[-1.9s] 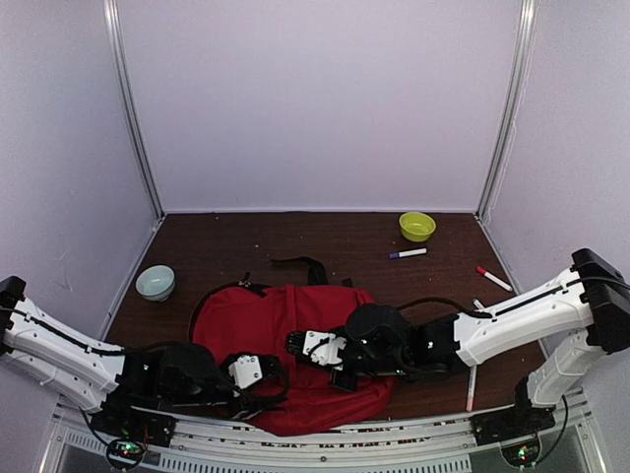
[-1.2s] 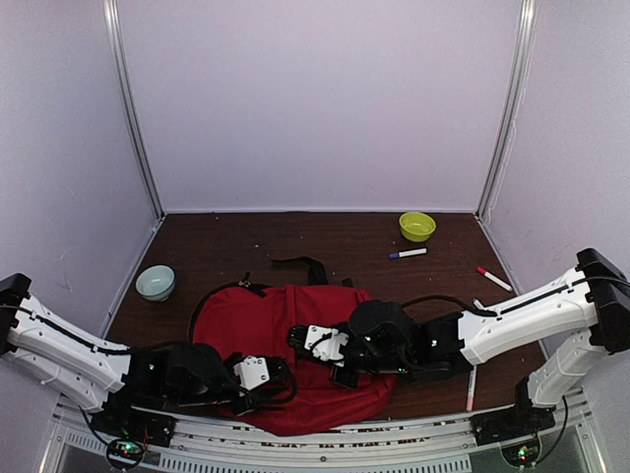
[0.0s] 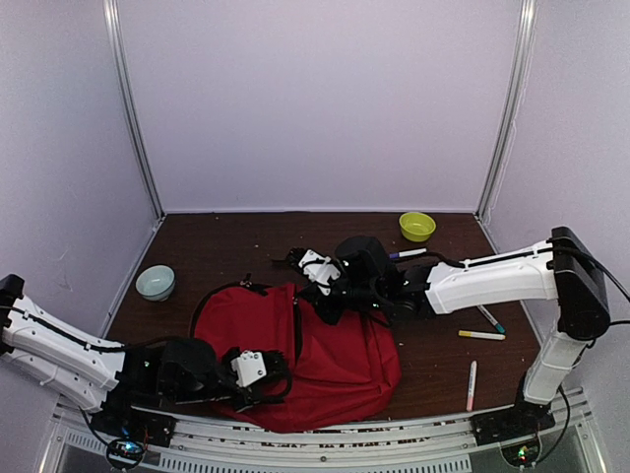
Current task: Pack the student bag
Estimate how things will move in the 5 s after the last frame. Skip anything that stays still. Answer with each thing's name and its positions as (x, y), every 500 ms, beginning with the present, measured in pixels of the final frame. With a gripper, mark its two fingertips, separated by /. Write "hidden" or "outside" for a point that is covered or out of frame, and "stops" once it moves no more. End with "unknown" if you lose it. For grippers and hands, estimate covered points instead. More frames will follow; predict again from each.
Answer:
white marker with purple cap: (408, 253) (408, 253) (408, 253) (408, 253) (408, 253) (408, 253) (408, 253) (409, 255) (413, 259) (416, 261) (420, 263)
left gripper: (282, 399)/(280, 402) (280, 392)/(273, 399) (278, 385)/(267, 397) (269, 369)/(252, 390) (260, 353)/(237, 383) (258, 352)/(233, 385) (258, 353)/(233, 385) (259, 353)/(234, 384) stops
right gripper: (297, 294)/(299, 297) (301, 290)/(308, 298) (305, 285)/(317, 299) (343, 266)/(360, 275) (382, 247)/(404, 252) (382, 236)/(406, 244) (385, 229)/(408, 240) (391, 236)/(413, 245) (400, 255)/(420, 258) (407, 261)/(424, 262) (413, 262)/(428, 263)

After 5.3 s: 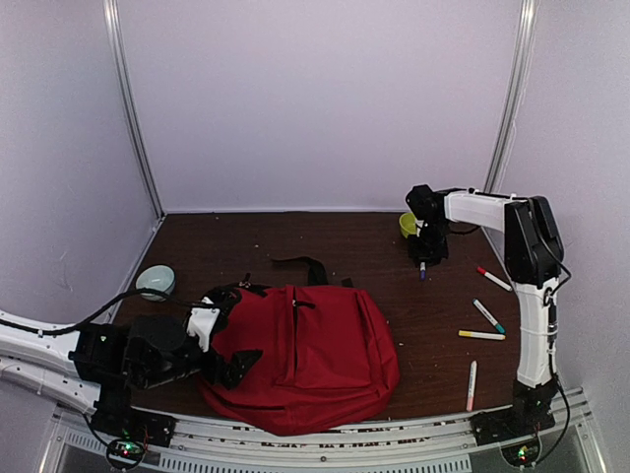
white marker with purple cap: (422, 264) (424, 265) (426, 267) (431, 273) (421, 266) (388, 254) (352, 267) (333, 323) (327, 357) (322, 368) (321, 371)
left gripper: (263, 351)/(234, 385) (254, 347)/(225, 382) (246, 344)/(216, 378) (247, 347)/(217, 382) (262, 346)/(230, 377) (261, 328)/(253, 361) (249, 316)/(266, 352) (247, 324)/(258, 360) (260, 331)/(269, 364) (284, 340)/(291, 367) (297, 350)/(303, 369)
right gripper: (416, 263)/(430, 263) (419, 267)/(430, 267) (423, 271)/(430, 271) (428, 282)/(434, 282) (421, 280)/(425, 282) (394, 273)/(397, 277) (364, 286)/(367, 291) (350, 332)/(352, 337) (348, 362)/(348, 367) (343, 373)/(343, 378) (342, 374)/(342, 379)

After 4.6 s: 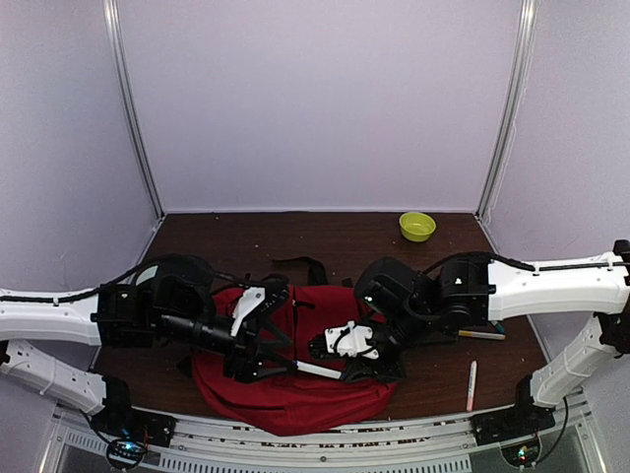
white marker with purple cap: (321, 371) (321, 370) (320, 366) (303, 355) (270, 347) (261, 346) (266, 351) (276, 351) hidden hidden hidden
left gripper: (291, 343)/(297, 368) (298, 352)/(303, 368) (298, 357)/(301, 362) (282, 348)/(285, 353) (254, 343)/(256, 348) (248, 343)/(250, 348) (255, 349)/(257, 354) (268, 347)/(269, 352) (292, 342)/(293, 347) (304, 338)/(305, 343) (315, 333)/(315, 338)
right gripper: (342, 374)/(342, 379) (342, 374)/(342, 379) (345, 368)/(344, 375) (349, 351)/(349, 364) (326, 333)/(355, 345) (317, 337)/(346, 351) (317, 336)/(346, 350) (320, 326)/(348, 343) (348, 289)/(368, 321) (351, 286)/(371, 317) (354, 286)/(374, 318)

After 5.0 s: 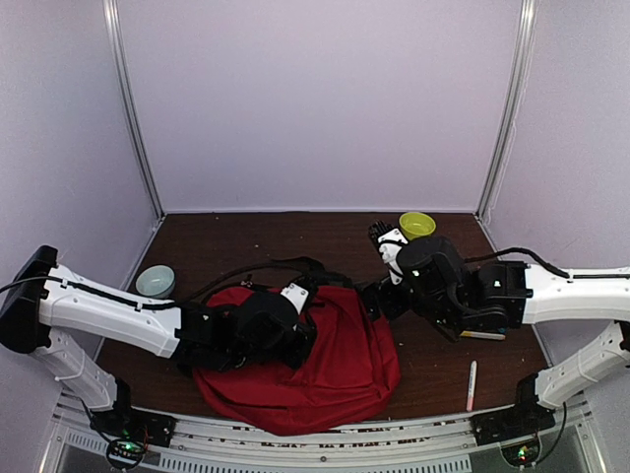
left gripper: (316, 332)/(316, 338) (324, 344)/(308, 364) (329, 350)/(309, 372) (336, 355)/(314, 375) (329, 354)/(304, 374) (302, 340)/(276, 365) (286, 331)/(260, 361) (278, 330)/(253, 360) (276, 333)/(252, 362) (273, 337)/(248, 365) (271, 337)/(247, 365)
right gripper: (354, 286)/(374, 318) (355, 287)/(374, 319) (355, 286)/(373, 318) (355, 286)/(374, 319) (372, 279)/(387, 311) (412, 258)/(419, 289) (447, 248)/(446, 279) (465, 256)/(462, 286) (468, 301)/(499, 321) (470, 310)/(514, 339) (474, 317)/(505, 338)

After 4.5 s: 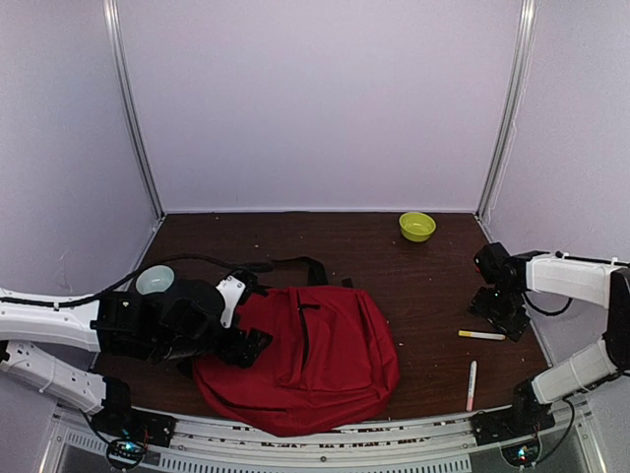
white marker with yellow cap: (481, 335) (480, 336) (478, 337) (472, 330) (451, 294) (421, 272) (386, 268) (360, 263) (338, 254) (328, 261) (326, 264)
left gripper: (273, 337)/(248, 366) (271, 337)/(247, 365) (270, 336)/(246, 365) (269, 336)/(245, 365) (272, 337)/(247, 365) (271, 327)/(274, 351) (278, 314)/(301, 336) (297, 306)/(316, 326) (321, 297)/(335, 316) (330, 295)/(337, 303) (331, 296)/(336, 302)
right gripper: (471, 310)/(515, 340) (474, 318)/(505, 338) (478, 325)/(494, 336) (475, 321)/(482, 326) (453, 283)/(457, 287) (421, 258)/(424, 262) (383, 252)/(385, 256) (358, 246)/(360, 250) (336, 235)/(338, 239) (326, 242)/(327, 246) (322, 253)/(329, 262)

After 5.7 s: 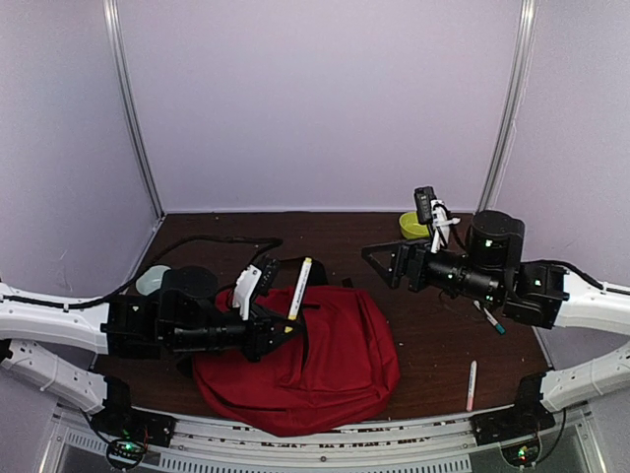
white marker with yellow cap: (298, 295) (287, 311) (286, 331) (285, 351) (293, 351) (299, 340) (306, 328) (312, 325) (317, 330) hidden hidden
left gripper: (297, 322)/(301, 327) (282, 335)/(285, 341) (278, 349)/(278, 358) (275, 363)/(273, 375) (289, 358)/(286, 370) (296, 348)/(295, 359) (301, 340)/(299, 351) (305, 340)/(303, 350) (313, 344)/(310, 354) (323, 343)/(314, 356) (325, 343)/(314, 357)
right gripper: (362, 252)/(392, 287) (378, 252)/(404, 284) (380, 255)/(405, 285) (382, 258)/(406, 287) (383, 260)/(408, 289) (386, 262)/(411, 292) (388, 262)/(413, 291) stops

